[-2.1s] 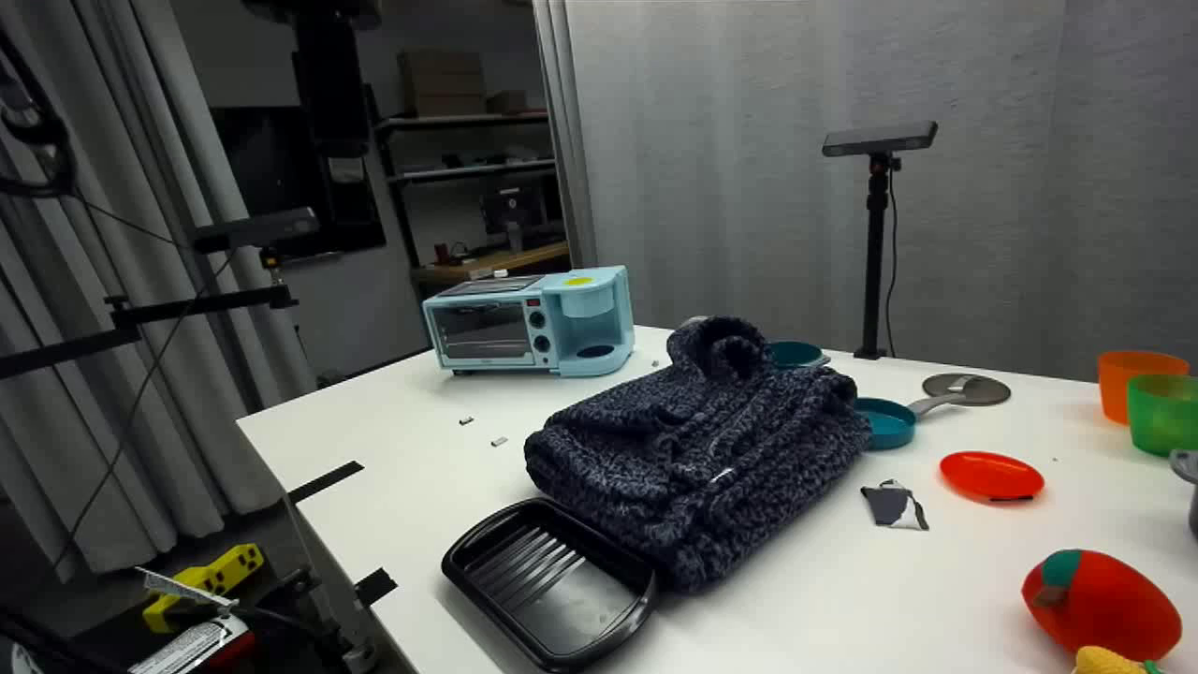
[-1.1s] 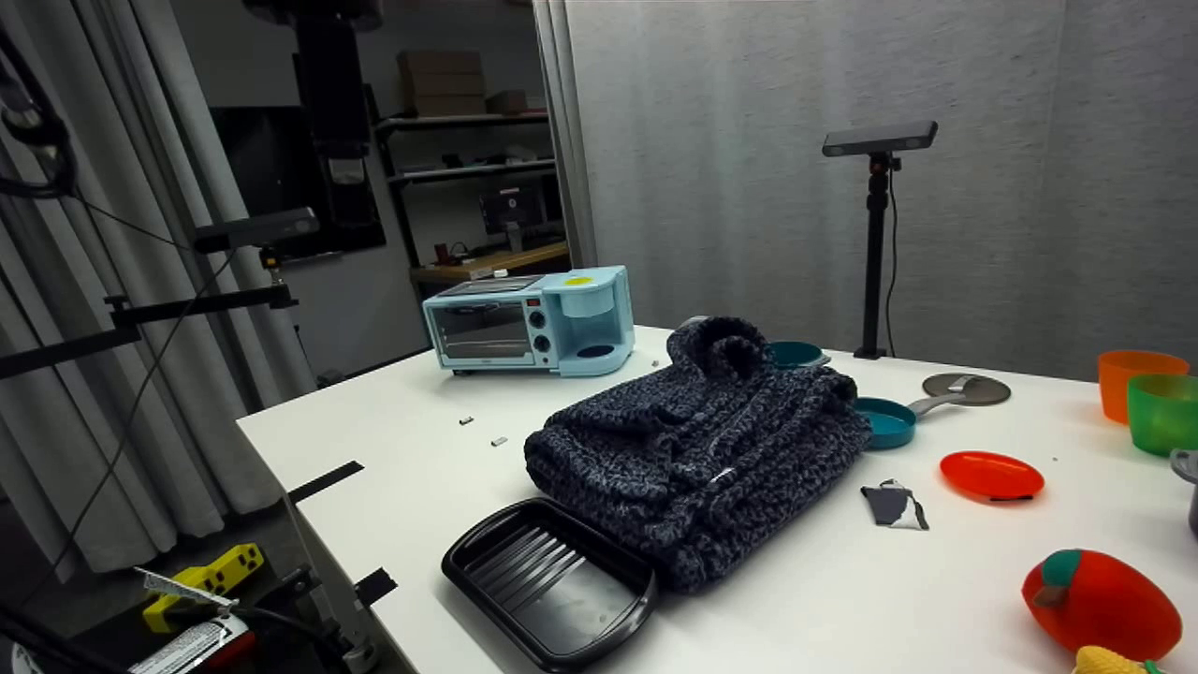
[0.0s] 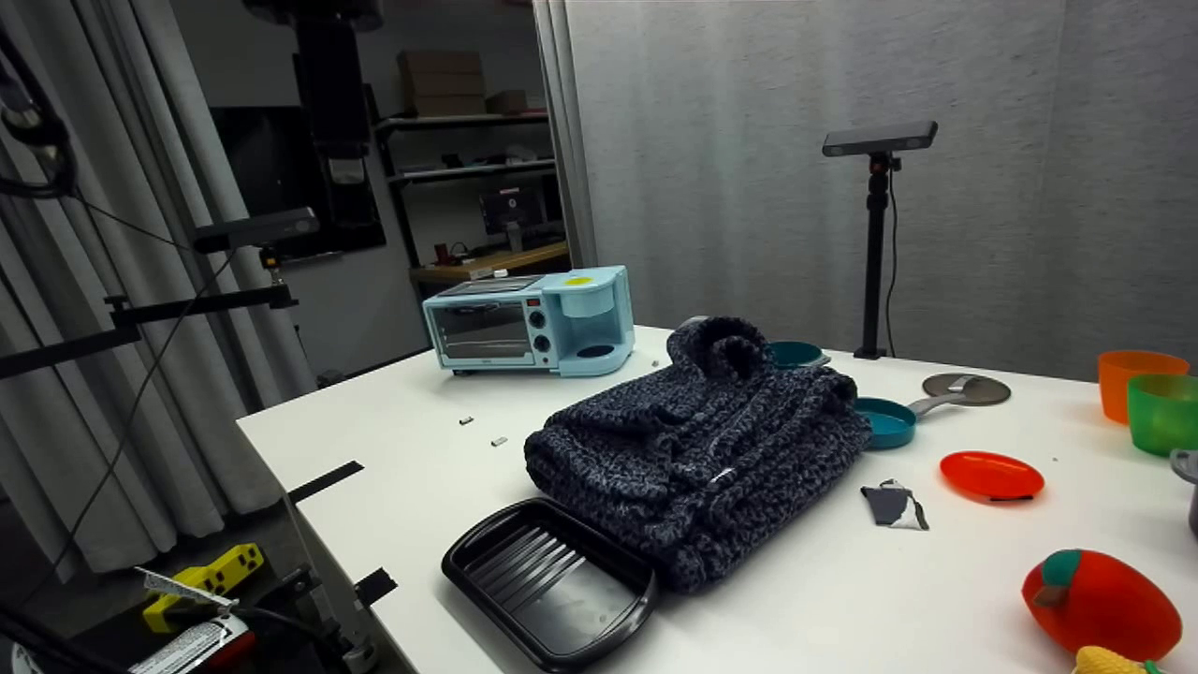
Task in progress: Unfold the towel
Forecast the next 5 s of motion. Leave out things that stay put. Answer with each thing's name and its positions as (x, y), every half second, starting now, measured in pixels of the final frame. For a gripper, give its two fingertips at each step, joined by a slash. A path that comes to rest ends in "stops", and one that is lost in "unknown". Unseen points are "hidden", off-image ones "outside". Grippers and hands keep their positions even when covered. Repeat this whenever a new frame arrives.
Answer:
gripper: (353, 221)/(347, 208) (353, 221)/(347, 208) (355, 224)/(347, 213) (404, 264)/(379, 252) (384, 267)/(358, 259) (446, 286)/(406, 282) (488, 297)/(445, 292) (513, 294)/(468, 290) (590, 284)/(540, 286) (623, 280)/(570, 287) (633, 287)/(579, 292)

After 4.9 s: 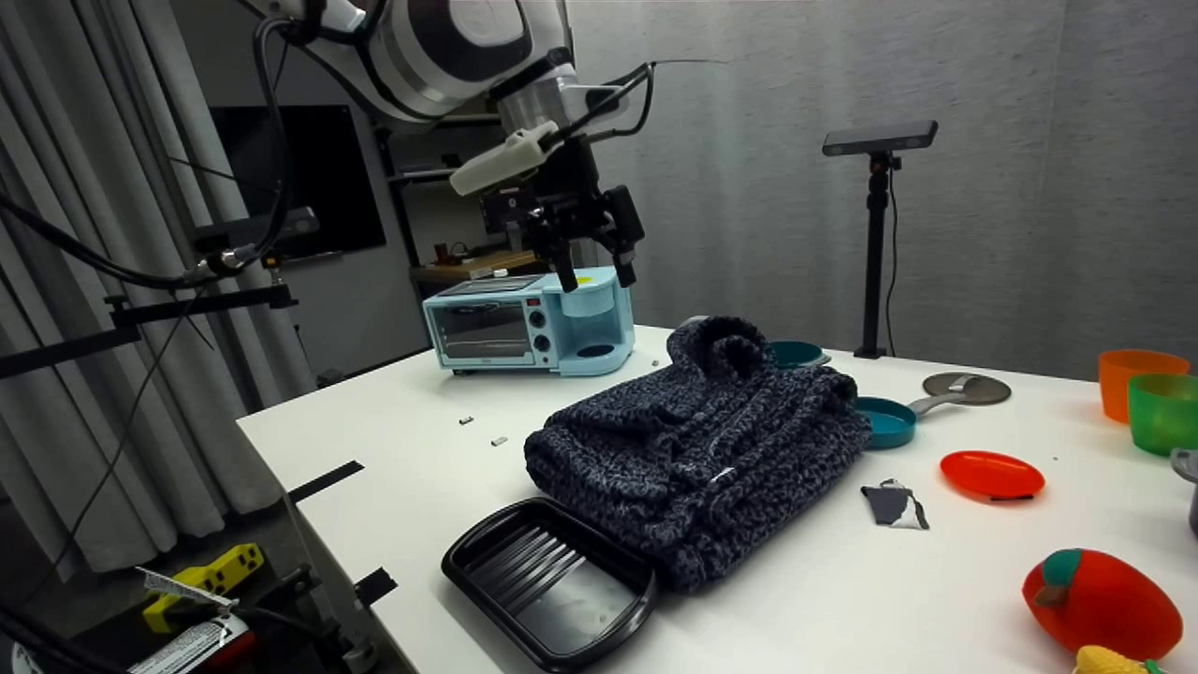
dark blue speckled knit towel: (696, 451) (696, 451) (696, 451) (696, 451) (696, 451) (696, 452) (696, 453) (691, 449) (673, 446) (643, 445) (607, 447)
gripper: (628, 285)/(575, 291) (676, 309)/(621, 313) (718, 336)/(660, 340) (726, 351)/(669, 355) (746, 346)/(691, 350) (754, 358)/(711, 357) (736, 362)/(725, 362) (676, 317)/(675, 317) (556, 310)/(555, 310) (493, 327)/(491, 327) (475, 313)/(468, 312)

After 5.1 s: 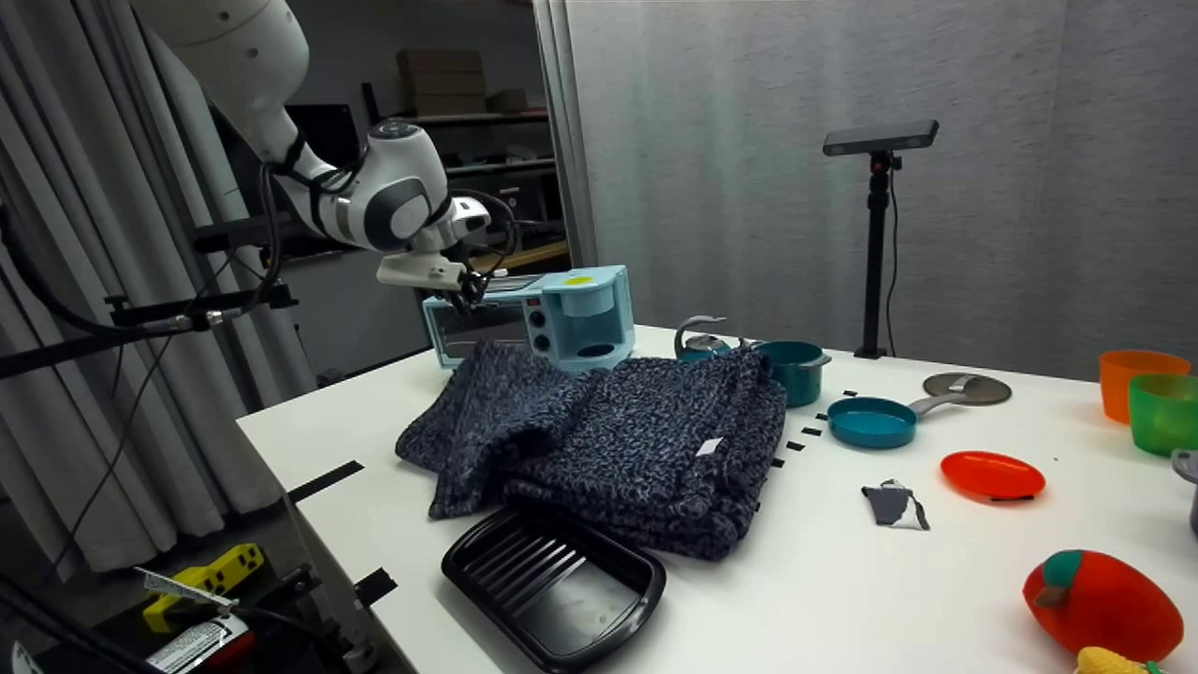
gripper: (474, 314)/(463, 313) (495, 325)/(460, 325) (549, 354)/(502, 355) (546, 405)/(496, 402) (527, 421)/(474, 418) (508, 430)/(479, 428) (486, 414)/(482, 414) (444, 370)/(440, 369) (469, 340)/(445, 329) (518, 327)/(474, 316) (598, 322)/(546, 318)

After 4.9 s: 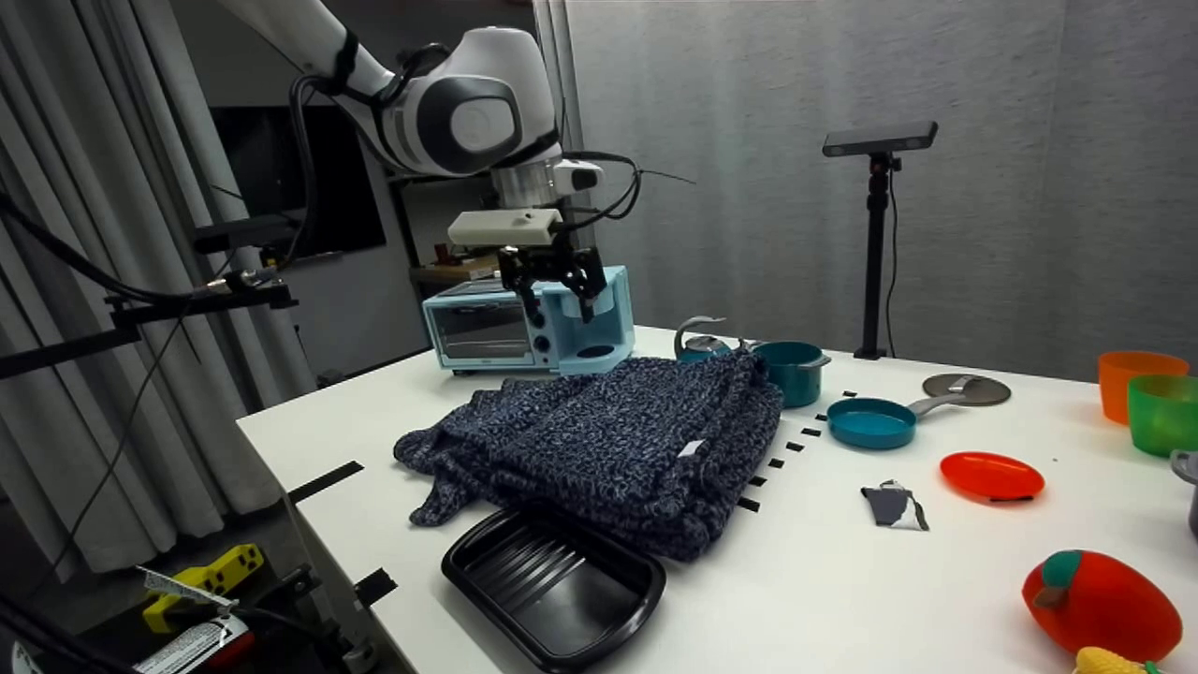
dark blue speckled knit towel: (601, 449) (601, 449) (601, 449) (601, 449) (601, 449) (601, 449) (601, 449) (601, 446) (599, 440) (582, 440) (550, 433)
gripper: (587, 321)/(536, 316) (670, 345)/(613, 341) (719, 386)/(659, 379) (752, 406)/(691, 397) (735, 440)/(675, 424) (715, 452)/(666, 437) (694, 442)/(679, 438) (651, 378)/(646, 377) (542, 358)/(537, 358) (444, 383)/(438, 384) (401, 348)/(396, 349)

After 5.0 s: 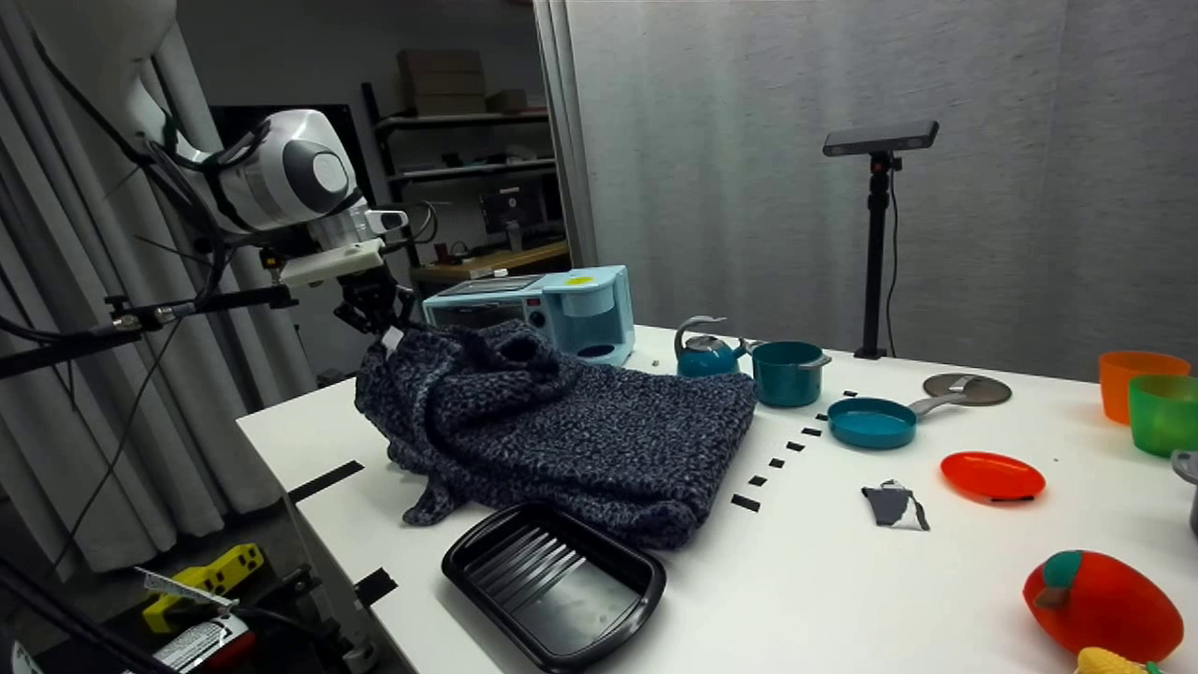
gripper: (401, 348)/(396, 349) (415, 355)/(390, 360) (429, 339)/(381, 348) (471, 324)/(425, 335) (520, 325)/(475, 337) (522, 341)/(479, 351) (511, 352)/(494, 356) (501, 353)/(500, 354) (490, 349)/(488, 349) (483, 344)/(482, 344) (476, 338)/(475, 337)

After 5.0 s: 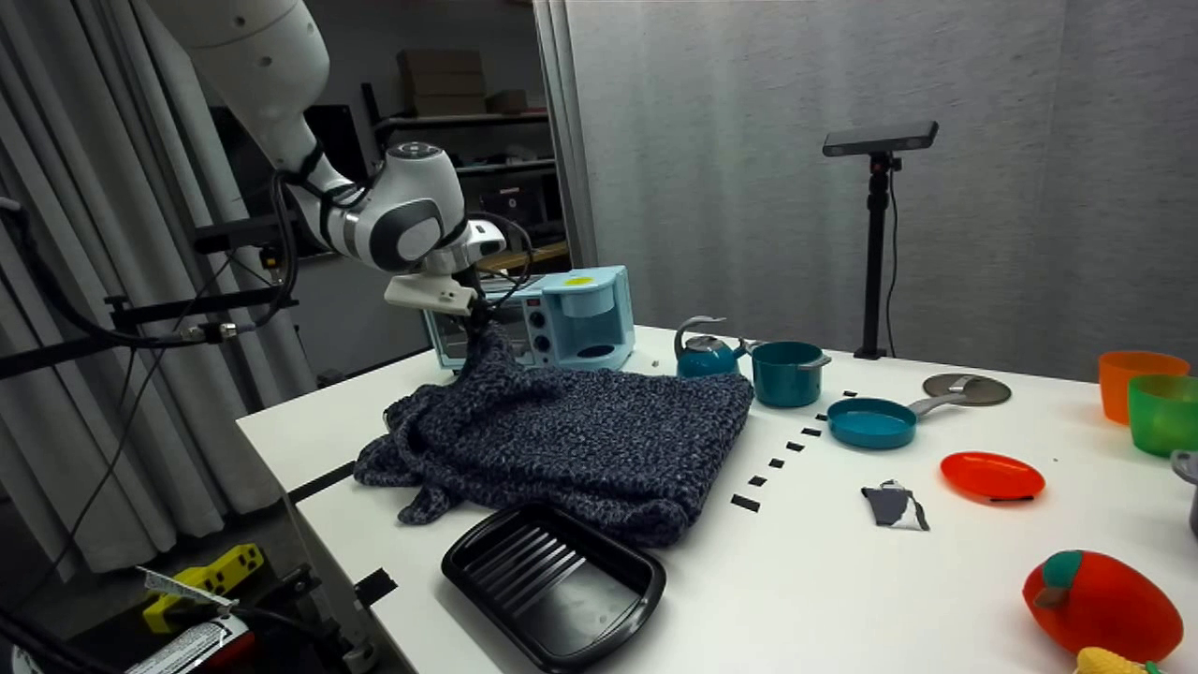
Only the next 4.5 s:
gripper: (476, 338)/(475, 337) (470, 332)/(469, 331) (463, 326)/(462, 326) (468, 329)/(456, 325) (484, 332)/(446, 320) (462, 312)/(418, 303) (426, 256)/(379, 257) (453, 229)/(406, 244) (533, 187)/(485, 205) (572, 185)/(522, 191)

